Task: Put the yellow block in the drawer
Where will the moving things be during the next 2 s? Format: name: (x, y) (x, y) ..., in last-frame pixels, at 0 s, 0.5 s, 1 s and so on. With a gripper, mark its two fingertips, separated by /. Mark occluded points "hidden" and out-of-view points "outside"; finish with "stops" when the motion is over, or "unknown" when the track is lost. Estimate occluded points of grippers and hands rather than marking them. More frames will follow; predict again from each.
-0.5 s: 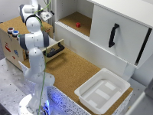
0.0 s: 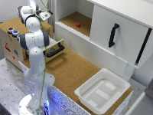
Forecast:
gripper: (39, 24)/(34, 28) (38, 25)/(34, 28) (39, 25)/(37, 27) (44, 25)/(41, 26) (48, 30)/(45, 31)

